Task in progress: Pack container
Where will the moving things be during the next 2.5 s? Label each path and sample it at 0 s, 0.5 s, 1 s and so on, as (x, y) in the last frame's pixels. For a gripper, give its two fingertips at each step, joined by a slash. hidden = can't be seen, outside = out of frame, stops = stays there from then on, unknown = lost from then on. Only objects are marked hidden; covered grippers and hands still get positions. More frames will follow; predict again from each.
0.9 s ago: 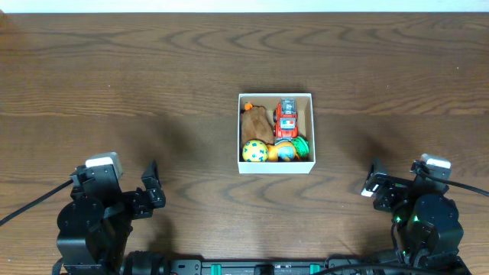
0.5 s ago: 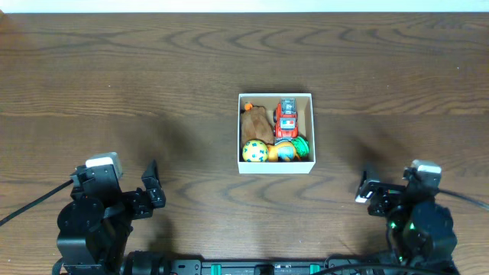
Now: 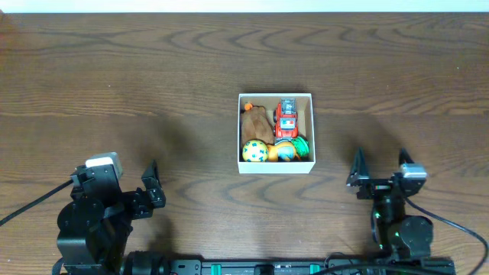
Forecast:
robot's left gripper: (106, 170)/(153, 163) (106, 170)/(153, 163) (106, 170)/(153, 163) (112, 185)/(155, 176) (120, 159)/(159, 152) (120, 159)/(159, 152)

